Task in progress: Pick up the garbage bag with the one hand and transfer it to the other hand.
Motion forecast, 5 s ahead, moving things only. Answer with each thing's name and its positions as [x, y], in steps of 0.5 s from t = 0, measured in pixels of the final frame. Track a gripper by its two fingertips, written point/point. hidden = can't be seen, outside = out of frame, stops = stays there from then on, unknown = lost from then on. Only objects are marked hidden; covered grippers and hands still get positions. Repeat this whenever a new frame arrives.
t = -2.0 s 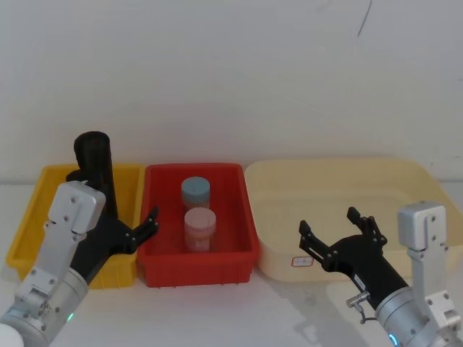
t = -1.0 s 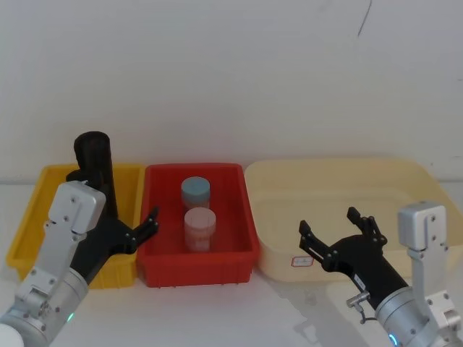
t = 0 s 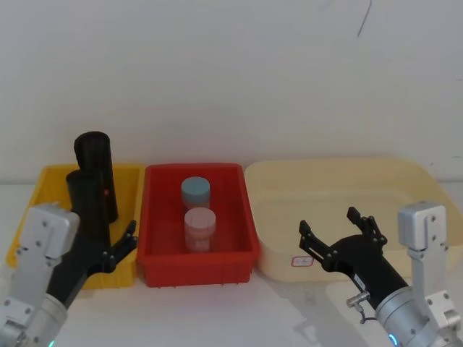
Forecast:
black garbage bag roll: [90, 215] [90, 215] [90, 215] [90, 215] [90, 215] [90, 215] [91, 214] [100, 202] [131, 158] [178, 131] [233, 122]
robot's left gripper: [87, 206]/[137, 227] [56, 207]/[108, 223] [52, 207]/[103, 220] [62, 197]/[110, 210] [72, 183]/[120, 198] [75, 175]/[110, 185] [84, 176]/[107, 182] [99, 162]/[119, 170] [134, 117]/[153, 129] [182, 90]/[201, 104] [243, 80]/[259, 95]

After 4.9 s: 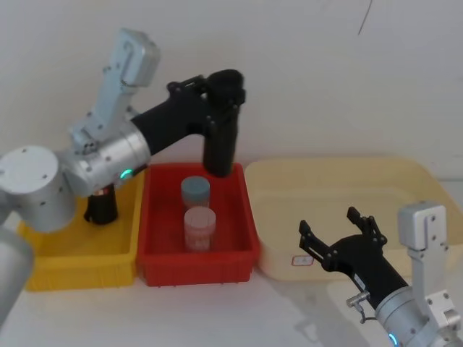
black garbage bag roll: [222, 123] [277, 119] [288, 121] [296, 123] stops
robot's left gripper: [229, 81]/[245, 96] [286, 76]/[300, 91] [304, 77]/[317, 92] [304, 80]/[318, 94] stops
robot's right gripper: [302, 227]/[348, 212] [302, 227]/[348, 212] [302, 227]/[348, 212] [302, 226]/[348, 212] [307, 236]/[353, 221] [301, 250]/[346, 235] [306, 246]/[351, 231] [316, 235]/[361, 221] [313, 226]/[359, 212] [310, 218]/[355, 203] [304, 207]/[350, 192]

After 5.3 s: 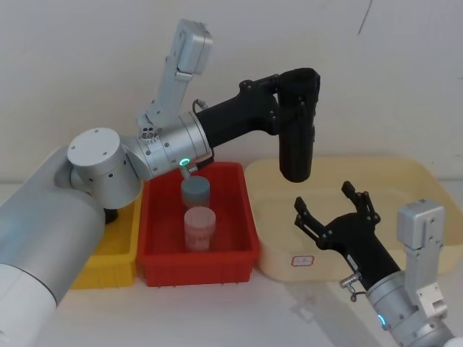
black garbage bag roll: [298, 125] [298, 125] [298, 125] [298, 125] [298, 125] [298, 125] [298, 125] [298, 125] [303, 123] [319, 120] [338, 133]
robot's left gripper: [306, 81]/[319, 95] [306, 81]/[319, 95] [306, 81]/[319, 95] [306, 81]/[319, 95] [306, 81]/[319, 95] [306, 81]/[319, 95] [306, 81]/[319, 95] [306, 81]/[319, 95] [300, 75]/[326, 102] stops
robot's right gripper: [298, 202]/[344, 186] [288, 197]/[333, 181] [279, 189]/[324, 173] [274, 180]/[319, 164] [274, 167]/[319, 153] [272, 157]/[317, 144] [276, 149]/[308, 141] [277, 147]/[301, 141] [281, 145]/[304, 140] [298, 139]/[322, 136] [318, 148]/[342, 145]

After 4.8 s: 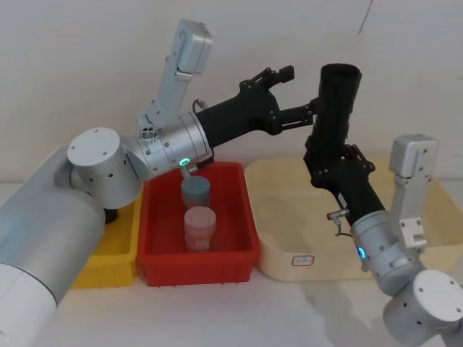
black garbage bag roll: [332, 119] [346, 154] [358, 187] [360, 207] [357, 208] [360, 208] stops
robot's left gripper: [297, 73]/[327, 105] [297, 73]/[327, 105] [297, 73]/[327, 105] [289, 71]/[321, 104] [260, 75]/[296, 107] [231, 81]/[270, 111] [196, 79]/[242, 110] [148, 92]/[201, 121] [112, 102]/[171, 129] [98, 106]/[158, 132] [93, 107]/[154, 133]
robot's right gripper: [311, 141]/[335, 138] [327, 162]/[350, 159] [342, 178]/[379, 174] [338, 184]/[384, 178] [328, 164]/[376, 156] [310, 155]/[359, 145] [295, 166]/[342, 154] [283, 176]/[329, 162] [264, 191]/[309, 175] [227, 215]/[271, 191] [194, 231]/[236, 203]

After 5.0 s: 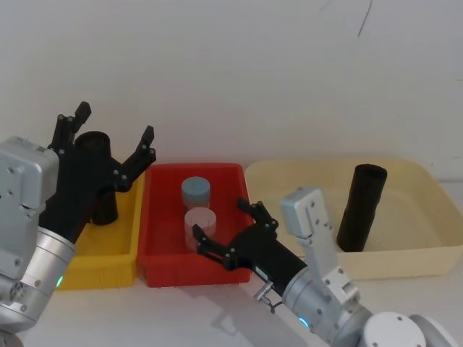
small jar with pink lid: [200, 230] [200, 230] [200, 230] [200, 228] [198, 227] [192, 231] [188, 233] [188, 233] [188, 233] [186, 233] [198, 213]
robot's right gripper: [194, 231]/[236, 203] [186, 229]/[226, 204] [176, 231]/[214, 208] [175, 227]/[213, 207] [181, 221]/[219, 203] [180, 217]/[218, 198] [174, 222]/[212, 202] [166, 231]/[204, 209] [162, 238]/[200, 216] [170, 230]/[195, 216] [182, 204]/[209, 190]

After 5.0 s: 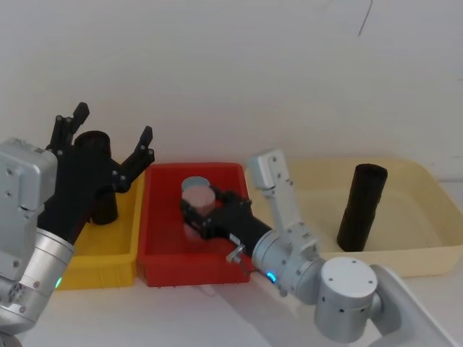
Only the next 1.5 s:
small jar with pink lid: [198, 213] [244, 169] [305, 163] [319, 196]
robot's right gripper: [182, 204]/[209, 190] [229, 158]/[258, 148] [292, 154]/[321, 146] [292, 196]/[333, 184]

